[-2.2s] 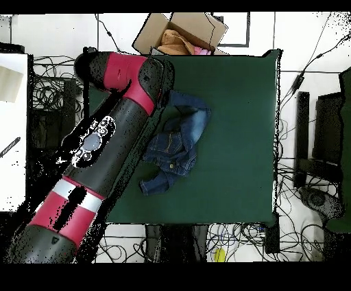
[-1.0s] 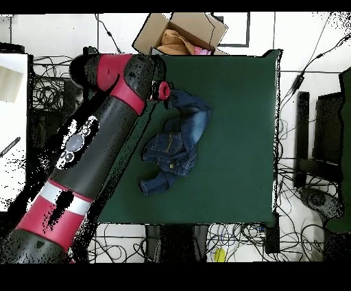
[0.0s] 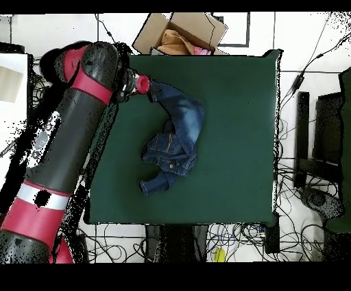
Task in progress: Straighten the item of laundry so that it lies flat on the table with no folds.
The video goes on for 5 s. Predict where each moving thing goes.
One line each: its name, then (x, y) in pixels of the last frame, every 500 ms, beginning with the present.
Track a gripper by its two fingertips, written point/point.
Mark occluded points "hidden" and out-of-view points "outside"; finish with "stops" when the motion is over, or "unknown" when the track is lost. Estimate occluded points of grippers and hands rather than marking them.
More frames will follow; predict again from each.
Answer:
gripper: (152, 94)/(152, 94) (147, 97)/(147, 97) (143, 100)/(143, 100) (145, 98)/(145, 98) (143, 95)/(143, 95) (139, 94)/(139, 94) (138, 96)/(138, 96) (142, 97)/(142, 97) (144, 95)/(144, 95) (147, 92)/(147, 92) (156, 86)/(156, 86)

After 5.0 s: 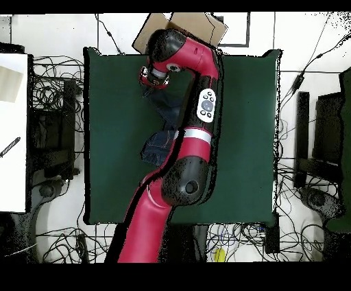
blue denim jeans: (171, 137) (171, 135) (172, 134) (173, 132) (172, 131) (172, 130) (171, 130) (171, 130) (171, 130) (170, 128) (169, 127)
gripper: (149, 91)/(149, 91) (159, 84)/(159, 84) (170, 79)/(170, 79) (173, 74)/(173, 74) (170, 72)/(170, 72) (160, 68)/(160, 68) (154, 70)/(154, 70) (154, 72)/(154, 72) (154, 72)/(154, 72) (155, 69)/(157, 68) (154, 69)/(160, 66)

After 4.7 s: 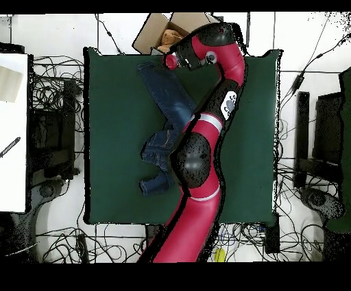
gripper: (154, 70)/(159, 67) (155, 68)/(160, 66) (155, 67)/(161, 64) (158, 62)/(164, 58) (157, 58)/(164, 54) (158, 62)/(165, 58) (153, 71)/(162, 67) (158, 78)/(168, 74) (163, 90)/(174, 86) (164, 101)/(176, 96) (170, 107)/(182, 101)

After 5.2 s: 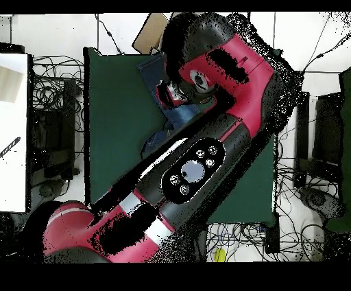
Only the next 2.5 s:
gripper: (174, 109)/(186, 103) (181, 113)/(193, 107) (187, 111)/(200, 105) (194, 105)/(207, 99) (196, 112)/(209, 106) (192, 122)/(205, 116)

